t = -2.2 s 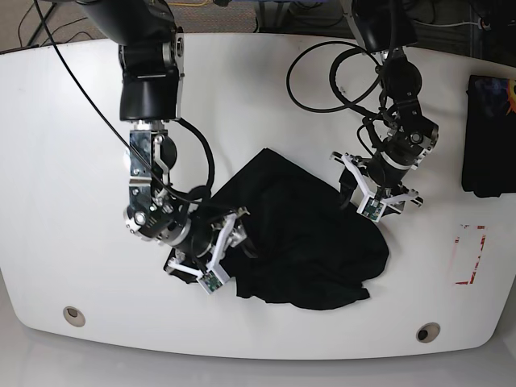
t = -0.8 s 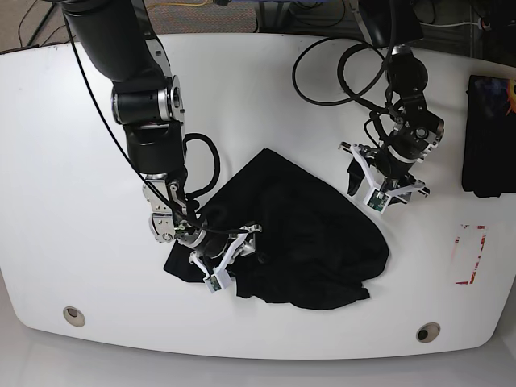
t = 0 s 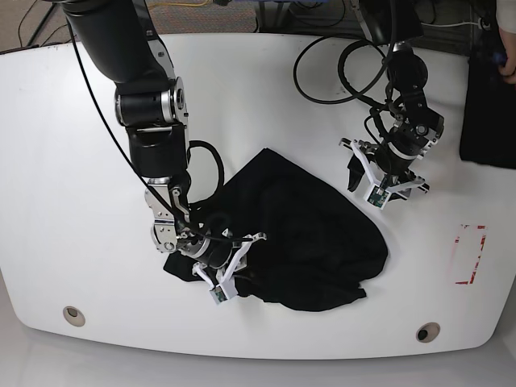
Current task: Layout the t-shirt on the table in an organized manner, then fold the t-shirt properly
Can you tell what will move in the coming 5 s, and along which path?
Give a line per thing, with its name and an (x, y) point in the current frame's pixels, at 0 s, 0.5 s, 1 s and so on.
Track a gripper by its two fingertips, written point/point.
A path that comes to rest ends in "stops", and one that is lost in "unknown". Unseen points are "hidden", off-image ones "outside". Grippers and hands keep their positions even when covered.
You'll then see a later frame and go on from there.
black t-shirt: (286, 241) (275, 236) (263, 231) (256, 228) (254, 229) (252, 231) (251, 233) (252, 230) (271, 227) (310, 254) (327, 310)
robot's left gripper: (373, 204)/(353, 193) (366, 196)/(346, 186) (332, 181)/(308, 169) (312, 174)/(283, 157) (286, 169)/(259, 151) (271, 165)/(264, 161) (269, 165)/(267, 164) (323, 172)/(322, 171) (367, 204)/(366, 204) (423, 275)/(422, 274) (464, 342)/(462, 341)
robot's right gripper: (263, 277)/(261, 277) (239, 301)/(237, 302) (231, 328)/(229, 330) (226, 337)/(225, 338) (225, 336)/(223, 337) (225, 336)/(223, 337) (223, 337)/(221, 339) (188, 363)/(186, 364) (170, 380)/(167, 381) outside outside

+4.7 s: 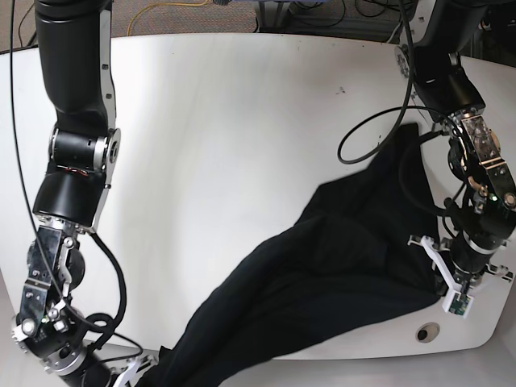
black t-shirt: (327, 276) (327, 334) (317, 345) (314, 321) (293, 269) (291, 225) (297, 199) (298, 191) (294, 184) (291, 181) (288, 176)
robot's left gripper: (440, 299)/(438, 298) (490, 366)/(488, 366) outside (505, 353)/(504, 353) (495, 264)/(493, 263) (482, 174)/(481, 174) (460, 117)/(459, 116) (466, 111)/(464, 111) (466, 107)/(464, 107) (460, 116)/(458, 115) (460, 96)/(454, 94)
robot's right gripper: outside outside outside outside (114, 292)/(112, 293) (134, 205)/(132, 206) (145, 152)/(143, 152) (148, 131)/(147, 132) (135, 122)/(133, 123) (136, 117)/(134, 118) (137, 104)/(136, 105)

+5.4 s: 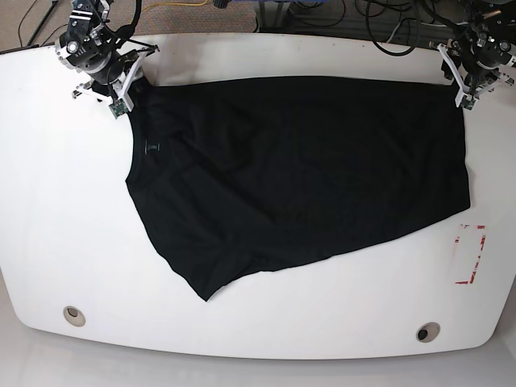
robot's left gripper: (465, 87)/(447, 80) (471, 90)/(450, 80) (496, 124)/(473, 117) (514, 182)/(491, 178) (507, 202)/(485, 199) (495, 212)/(473, 211) (495, 211)/(474, 209) (495, 209)/(474, 207) (493, 204)/(472, 202) (479, 196)/(460, 196) (474, 204)/(456, 207)
robot's right gripper: (143, 91)/(128, 98) (143, 83)/(114, 96) (118, 124)/(87, 133) (133, 184)/(102, 191) (142, 224)/(115, 227) (143, 254)/(119, 251) (159, 244)/(136, 241) (169, 241)/(147, 238) (190, 247)/(168, 244) (189, 244)/(178, 243) (189, 243)/(180, 242)

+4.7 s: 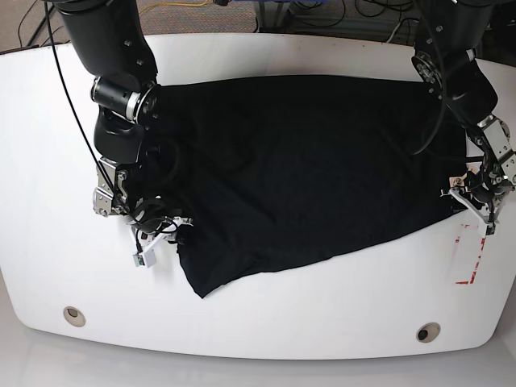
black t-shirt: (287, 170) (287, 170) (287, 170) (287, 170) (287, 170) (290, 161) (291, 154) (264, 175) (211, 228) (158, 281) (101, 320)
robot's left gripper: (474, 209)/(455, 210) (481, 202)/(461, 207) (486, 199)/(461, 207) (463, 211)/(439, 217) (448, 215)/(445, 215) (458, 217)/(455, 217) (473, 215)/(469, 215) (466, 225)/(462, 225) (469, 301)/(465, 300) outside outside
robot's right gripper: (189, 243)/(180, 242) (188, 243)/(179, 242) (188, 243)/(179, 242) (188, 243)/(180, 242) (186, 242)/(182, 241) (172, 234)/(171, 234) (147, 232)/(145, 233) (134, 227)/(132, 228) (124, 281)/(122, 282) outside outside

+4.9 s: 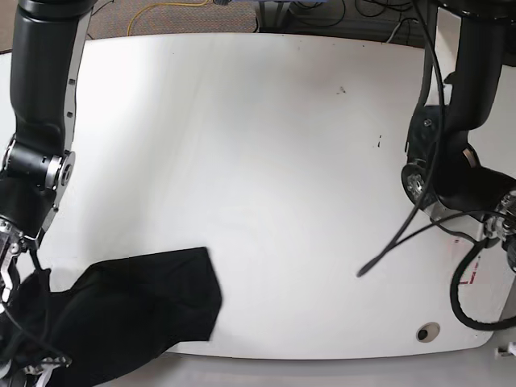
black t-shirt: (101, 320) (101, 318) (125, 298) (198, 278) (258, 258) (242, 224) (245, 207) (246, 203) (246, 203) (245, 205) (243, 207)
robot's left gripper: outside (503, 338)/(499, 338) (496, 313)/(492, 313) (495, 309)/(490, 309) (493, 307)/(488, 307) (462, 294)/(458, 293) (427, 269)/(423, 268) (386, 245)/(362, 238) (352, 230)/(331, 225) (327, 237)/(306, 233) (308, 239)/(303, 239)
robot's right gripper: outside (58, 379)/(56, 380) outside outside outside (108, 278)/(106, 279) (153, 203)/(151, 204) (159, 197)/(157, 198) stops

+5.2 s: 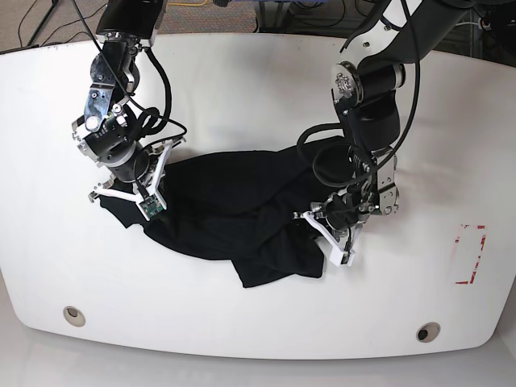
black t-shirt: (243, 207) (258, 204) (290, 174) (317, 148) (321, 141) (318, 148) (310, 153) stops
robot's left gripper: (307, 239)/(305, 239) (334, 238)/(332, 238) (390, 215)/(388, 215) (424, 158)/(422, 157) (456, 171)/(434, 165) (496, 195)/(474, 191) (514, 242)/(493, 240) (450, 252)/(429, 250) (415, 230)/(398, 228) (414, 224)/(397, 223) (410, 224)/(394, 223)

